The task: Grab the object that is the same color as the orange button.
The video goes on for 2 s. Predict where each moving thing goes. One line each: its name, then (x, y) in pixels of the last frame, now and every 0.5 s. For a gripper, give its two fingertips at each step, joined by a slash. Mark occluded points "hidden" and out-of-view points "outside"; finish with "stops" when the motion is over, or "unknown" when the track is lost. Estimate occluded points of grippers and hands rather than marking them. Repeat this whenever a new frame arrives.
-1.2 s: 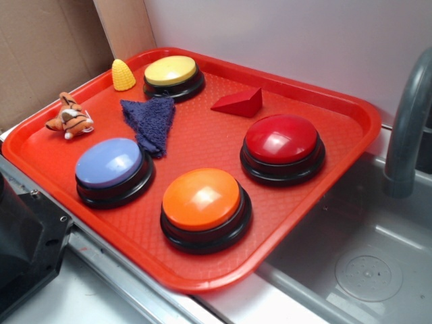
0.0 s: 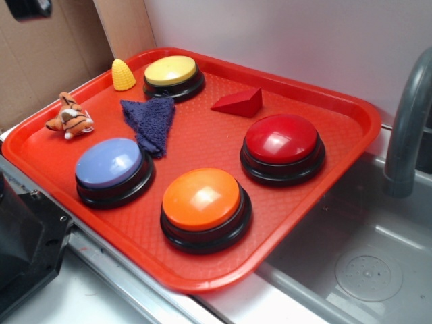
robot's right gripper: outside/(36, 21) (15, 89)/(69, 79) (57, 111)/(104, 103) (49, 117)/(96, 112) (60, 127)/(100, 124)

